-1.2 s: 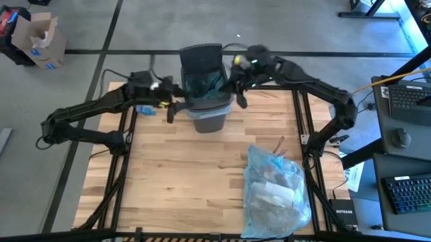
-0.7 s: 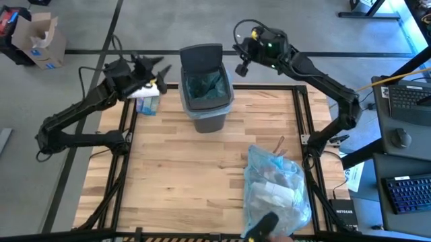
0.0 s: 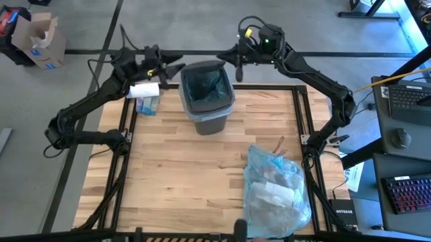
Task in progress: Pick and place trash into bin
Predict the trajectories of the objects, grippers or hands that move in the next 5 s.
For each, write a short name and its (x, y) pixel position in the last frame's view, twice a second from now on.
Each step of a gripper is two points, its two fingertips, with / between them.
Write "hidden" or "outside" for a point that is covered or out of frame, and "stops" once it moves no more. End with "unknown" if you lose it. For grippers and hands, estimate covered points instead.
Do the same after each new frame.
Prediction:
gray lidded trash bin: (207, 97) (208, 101) (205, 97) (198, 88) (197, 86) (201, 89) stops
robot's left gripper: (183, 56)/(185, 64) (191, 85)/(191, 92) (193, 88)/(194, 95) (186, 76)/(189, 83) (182, 69)/(185, 76) (179, 90)/(179, 90) (181, 111)/(181, 111) (180, 117)/(180, 117) (177, 127)/(177, 127) (171, 129)/(171, 129) (167, 128)/(167, 128)
robot's right gripper: (217, 55)/(217, 55) (222, 92)/(222, 92) (218, 98)/(218, 98) (212, 83)/(212, 82) (211, 78)/(211, 77) (236, 92)/(236, 91) (247, 105)/(248, 105) (254, 118)/(254, 118) (259, 123)/(259, 122) (263, 125)/(263, 125) (264, 123)/(264, 122)

